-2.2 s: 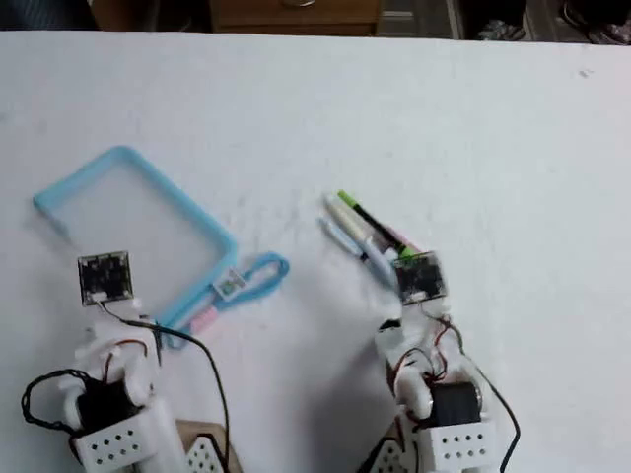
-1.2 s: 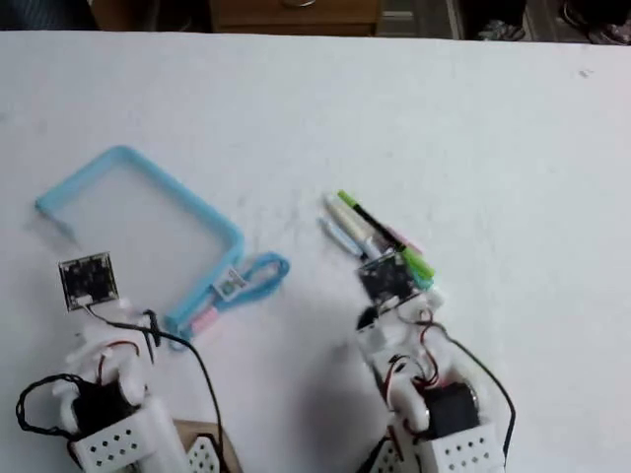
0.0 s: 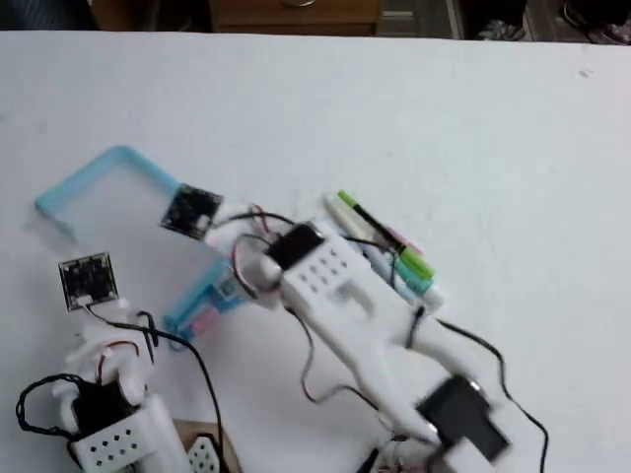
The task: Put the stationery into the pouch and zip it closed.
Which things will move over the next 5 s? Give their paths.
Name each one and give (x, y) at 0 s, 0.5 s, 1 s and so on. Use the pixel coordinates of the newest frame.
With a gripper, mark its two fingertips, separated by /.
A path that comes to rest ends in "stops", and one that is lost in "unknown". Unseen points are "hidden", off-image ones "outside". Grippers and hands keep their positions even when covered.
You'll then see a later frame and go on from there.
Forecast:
translucent pouch with blue zipper: (139, 235) (139, 235) (141, 231) (146, 210) (129, 189) (136, 195) (145, 209) (145, 209) (144, 211) (153, 206) (177, 221)
left gripper: (110, 321)/(147, 314) (110, 321)/(147, 314) (110, 321)/(148, 314) (100, 316)/(145, 307) (52, 295)/(105, 277) (1, 299)/(45, 261) (29, 281)/(86, 247) (124, 254)/(187, 238) (114, 250)/(174, 233) (119, 252)/(144, 247) (112, 253)/(124, 250)
right gripper: (240, 284)/(262, 258) (246, 281)/(268, 260) (250, 265)/(260, 255) (234, 200)/(244, 191) (178, 152)/(189, 144) (153, 149)/(164, 139) (147, 146)/(158, 137) (147, 145)/(158, 136) (154, 140)/(165, 131) (173, 121)/(184, 113) (230, 72)/(240, 64)

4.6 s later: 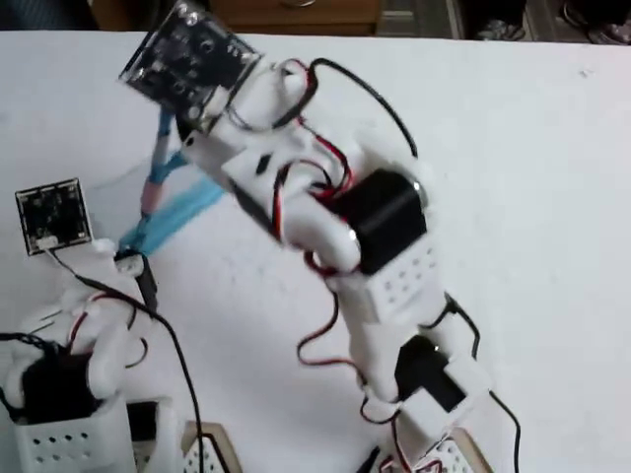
translucent pouch with blue zipper: (155, 205) (182, 225) (186, 222) (187, 219) (187, 219) (171, 221) (158, 226) (154, 230) stops
light blue pen: hidden (369, 261) (369, 261) (369, 261) (369, 261) (369, 261) (369, 261) (369, 261) (368, 253) (367, 248) (367, 247)
cream and lavender pen: hidden (370, 242) (370, 242) (370, 242) (370, 242) (370, 242) (370, 242) (370, 242) (367, 252) (364, 275) (363, 301)
green and black marker: hidden hidden hidden (386, 234) (386, 234) (386, 234) (386, 234) hidden (407, 214) (411, 212) (417, 209)
left gripper: (120, 252)/(136, 250) (110, 253)/(121, 250) (107, 255)/(119, 252) (106, 252)/(119, 249) (107, 246)/(119, 243) (91, 240)/(104, 238) (82, 243)/(95, 240) (81, 247)/(95, 244) stops
right gripper: (177, 116)/(188, 108) (243, 61)/(252, 53) (345, 52)/(356, 45) (413, 55)/(424, 47) (428, 76)/(438, 68) (376, 142)/(397, 127) (370, 210)/(398, 186) (340, 238)/(373, 212) (327, 236)/(353, 215) (334, 230)/(351, 213) (334, 222)/(347, 209)

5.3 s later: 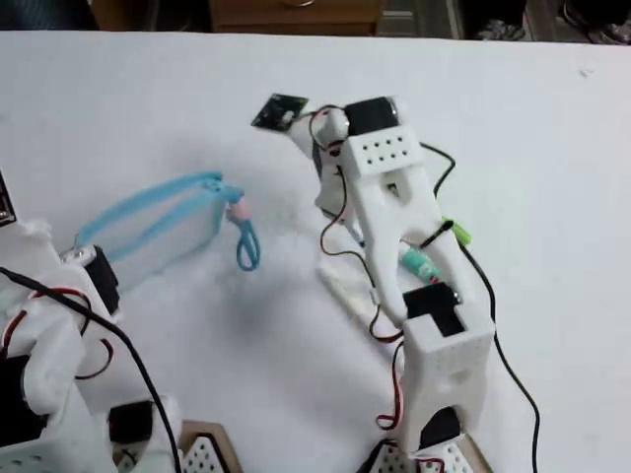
light blue pen: (368, 246) hidden hidden (213, 158) (172, 148) (157, 147) (162, 163) hidden hidden hidden hidden
right gripper: (334, 217)/(345, 207) (335, 180)/(350, 168) (300, 154)/(321, 143) (220, 139)/(244, 132) (170, 125)/(190, 117) (147, 123)/(163, 115) (152, 140)/(168, 134) (205, 133)/(248, 118) (274, 180)/(328, 156) (319, 273)/(359, 247) (319, 296)/(353, 275)

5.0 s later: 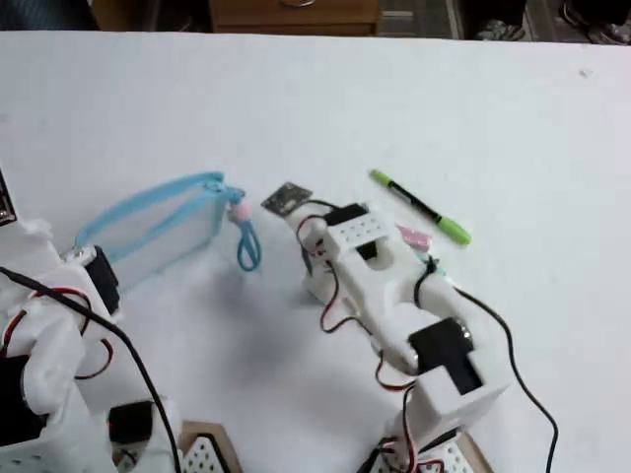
cream and lavender pen: (365, 319) (361, 317) (361, 299) (330, 213) (261, 153) (200, 162) hidden hidden hidden hidden hidden
right gripper: (319, 296)/(353, 275) (328, 290)/(343, 279) (337, 261)/(355, 252) (334, 175)/(363, 173) (274, 117)/(314, 114) (204, 127)/(238, 120) (180, 164)/(222, 142) (204, 196)/(263, 162) (353, 191)/(411, 181) (399, 271)/(443, 246) (414, 278)/(439, 259)

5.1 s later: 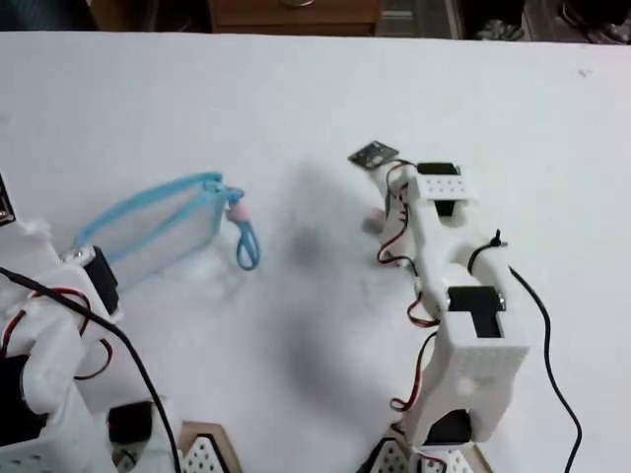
teal and white glue stick: hidden (426, 262) (353, 225) (251, 174) (194, 169) (172, 177) (163, 191) hidden hidden hidden hidden
right gripper: (417, 279)/(439, 262) (415, 273)/(437, 257) (337, 224)/(368, 217) (236, 151)/(280, 150) (178, 140)/(222, 136) (154, 152)/(193, 145) (141, 174)/(176, 158) (184, 197)/(217, 174) (263, 211)/(298, 188) (343, 225)/(379, 202) (379, 235)/(407, 213)

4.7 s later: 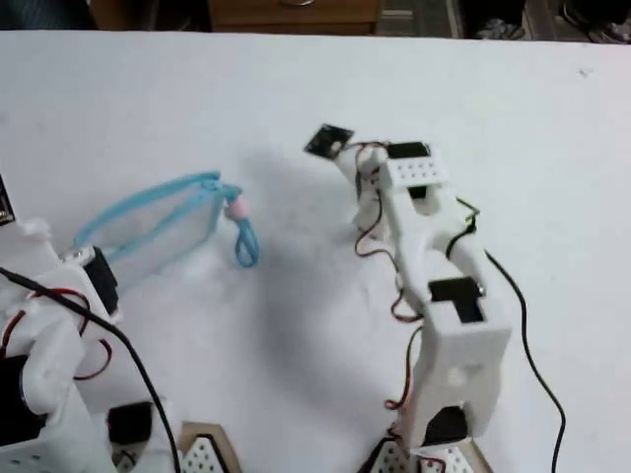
pink eraser: hidden hidden (383, 239) hidden (266, 219) (175, 118) hidden hidden hidden hidden hidden
right gripper: (375, 231)/(411, 208) (382, 237)/(404, 217) (374, 243)/(391, 230) (354, 275)/(373, 261) (253, 229)/(279, 215) (154, 108)/(192, 101) (147, 143)/(199, 121) (141, 178)/(206, 142) (159, 161)/(242, 117) (389, 189)/(446, 163) (378, 199)/(413, 175)

